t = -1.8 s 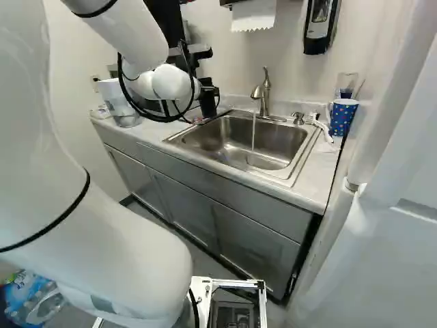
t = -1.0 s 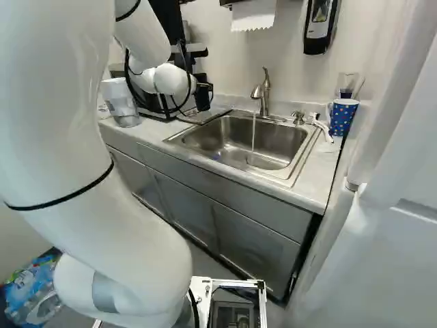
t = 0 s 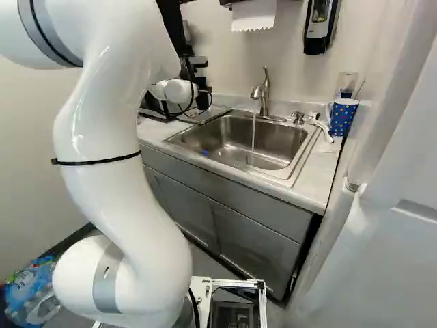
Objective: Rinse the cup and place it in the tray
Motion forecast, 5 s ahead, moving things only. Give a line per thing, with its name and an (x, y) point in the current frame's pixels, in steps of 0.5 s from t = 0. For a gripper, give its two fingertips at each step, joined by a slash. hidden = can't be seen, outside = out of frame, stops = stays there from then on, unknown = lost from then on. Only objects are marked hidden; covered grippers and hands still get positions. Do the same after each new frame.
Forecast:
dark blue plastic cup: (201, 94) (201, 98) (201, 101) stops
black two-finger gripper: (194, 91)/(209, 91) (193, 96)/(208, 96) (194, 98)/(209, 98) (194, 99)/(209, 99) (192, 100)/(211, 100) (189, 99)/(214, 99) (189, 94)/(214, 94) (189, 88)/(214, 88) (190, 81)/(215, 81) (190, 74)/(216, 74) (193, 69)/(220, 69)

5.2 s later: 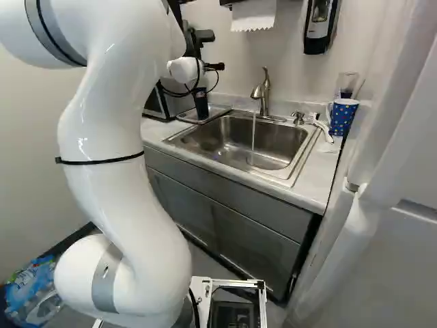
black two-finger gripper: (195, 68)/(222, 68) (201, 68)/(228, 68) (207, 64)/(234, 64) (214, 59)/(241, 59) (221, 57)/(249, 58) (228, 57)/(255, 59) (233, 58)/(260, 60) (238, 59)/(265, 61) (239, 61)/(265, 63) stops

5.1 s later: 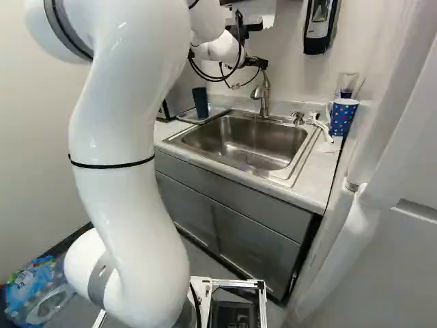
black two-finger gripper: (238, 64)/(264, 66) (237, 64)/(263, 67) (236, 65)/(262, 68) (236, 67)/(262, 70) (236, 65)/(262, 68) (235, 58)/(263, 61) (235, 54)/(264, 56) (238, 56)/(268, 57) (238, 67)/(270, 68) (235, 82)/(268, 85) (233, 91)/(266, 95)

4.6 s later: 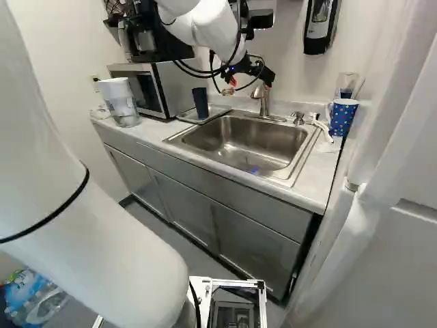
dark blue plastic cup: (201, 103) (201, 103) (201, 103) (201, 103) (203, 103) (206, 102) (212, 101) (222, 99) (231, 96) (240, 94) (245, 93)
metal faucet handle: (265, 79) (265, 79) (265, 79) (265, 79) (268, 79) (270, 78) (275, 77) (284, 75) (293, 73) (301, 72) (304, 72)
black two-finger gripper: (235, 85)/(268, 89) (232, 93)/(266, 97) (229, 100)/(264, 105) (227, 107)/(262, 113) stops

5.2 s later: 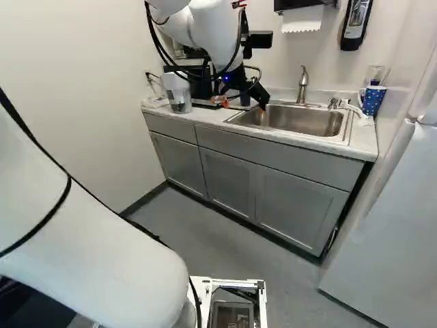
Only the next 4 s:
black two-finger gripper: (227, 107)/(262, 113) (226, 108)/(261, 114) (224, 111)/(258, 117) (219, 117)/(252, 123) (212, 126)/(244, 131) (204, 134)/(236, 139) (195, 144)/(228, 147) (188, 152)/(222, 154) (184, 157)/(218, 159)

